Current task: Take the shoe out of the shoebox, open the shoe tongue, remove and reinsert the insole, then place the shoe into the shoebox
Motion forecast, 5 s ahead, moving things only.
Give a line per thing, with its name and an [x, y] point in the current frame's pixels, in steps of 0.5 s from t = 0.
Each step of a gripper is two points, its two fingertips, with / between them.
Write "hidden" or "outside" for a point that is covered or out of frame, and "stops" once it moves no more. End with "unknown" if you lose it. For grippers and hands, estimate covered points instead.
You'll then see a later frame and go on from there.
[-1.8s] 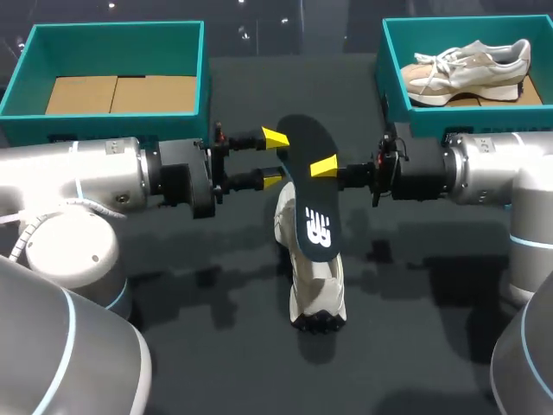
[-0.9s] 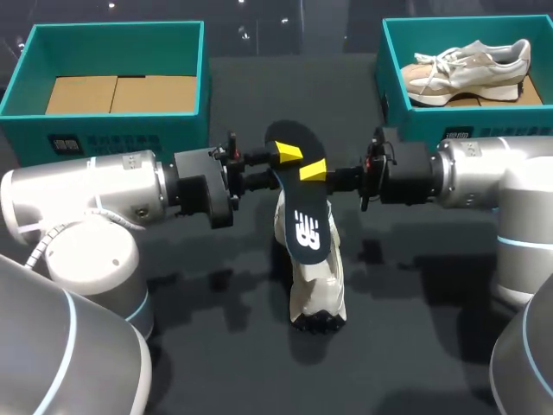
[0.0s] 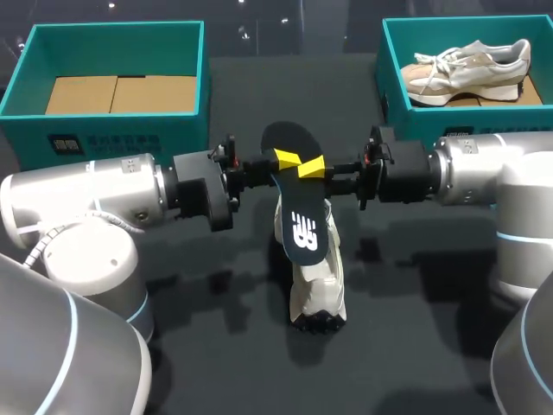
black insole: [298, 193] [285, 208] [274, 231] [267, 243] [273, 257] [301, 277] [318, 283] [335, 288] [341, 287] [339, 279] [327, 271]
robot's left gripper: [299, 164]/[299, 166] [287, 177]/[286, 179] [278, 197]/[277, 200] [275, 209]/[274, 211] [283, 228]/[282, 232] [304, 255]/[303, 259] [322, 268]/[321, 272] [334, 274]/[334, 278] [341, 275]/[341, 278] [335, 269]/[335, 273] [323, 261]/[323, 265]
robot's right gripper: [298, 174]/[298, 183] [334, 172]/[334, 193] [340, 168]/[339, 190] [348, 184]/[352, 192] [391, 226]/[399, 210] [411, 256]/[414, 217] [404, 278]/[404, 236] [392, 286]/[391, 249] [389, 282]/[388, 245] [383, 290]/[384, 249] [373, 296]/[375, 255]

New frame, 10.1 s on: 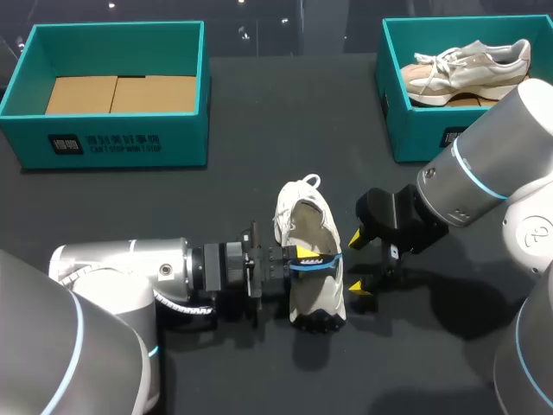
black insole: [314, 264] [316, 265] [319, 266] [318, 261] [317, 257] [318, 257] [317, 255] [316, 251] stops
robot's left gripper: [318, 260]/[318, 263] [319, 252]/[320, 265] [322, 250]/[324, 268] [326, 259]/[327, 262] [324, 260]/[324, 263] [326, 255]/[327, 263] [330, 258]/[331, 268] [324, 265]/[324, 268] [327, 259]/[327, 264] [328, 254]/[329, 268] [327, 268]/[327, 271]

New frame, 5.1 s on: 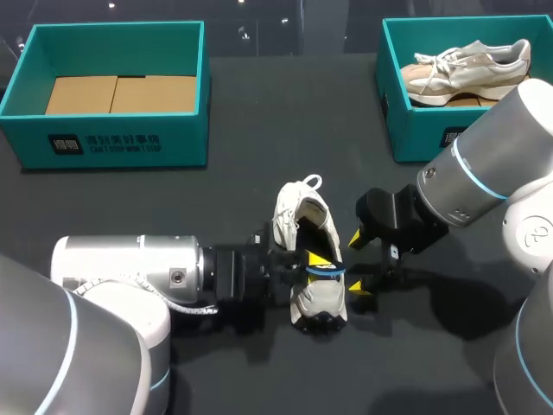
robot's left gripper: [328, 267]/[327, 270] [331, 256]/[330, 265] [327, 255]/[327, 270] [327, 265]/[326, 268] [330, 258]/[329, 269] [313, 258]/[310, 272] [288, 257]/[284, 270] [263, 244]/[256, 257] [230, 231]/[230, 231] [224, 224]/[224, 224] [248, 220]/[248, 220]
robot's right gripper: [353, 293]/[353, 253] [353, 293]/[353, 253] [353, 293]/[353, 253] [353, 293]/[353, 253] [353, 293]/[353, 253] [362, 289]/[363, 250] [407, 286]/[408, 246] [430, 283]/[428, 243] [437, 278]/[437, 238] [469, 271]/[466, 230] [474, 268]/[472, 229]

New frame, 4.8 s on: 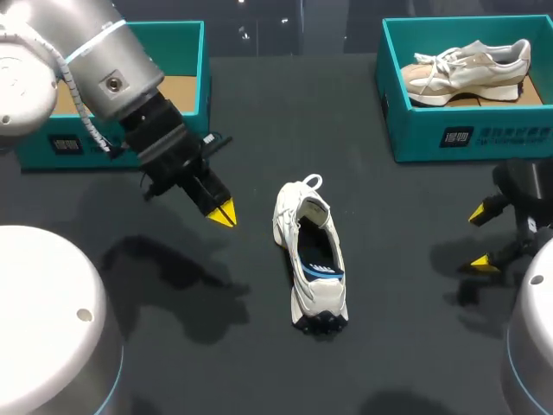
robot's left gripper: [233, 224]/[233, 224] [274, 217]/[274, 217] [298, 227]/[298, 227] [313, 250]/[313, 250] [312, 277]/[312, 277] [314, 285]/[314, 285] [323, 270]/[323, 270] [321, 287]/[321, 287] [317, 290]/[317, 290] [322, 273]/[322, 273] [336, 280]/[336, 280]

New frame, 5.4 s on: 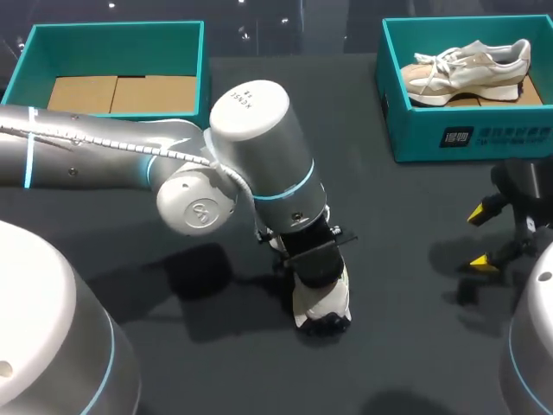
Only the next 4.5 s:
robot's left gripper: [330, 288]/[330, 288] [327, 290]/[327, 290] [325, 296]/[325, 296] [324, 278]/[324, 278] [331, 301]/[331, 301] [325, 295]/[325, 295] [322, 268]/[322, 268] [323, 258]/[323, 258] [320, 254]/[311, 257] [322, 252]/[305, 256]

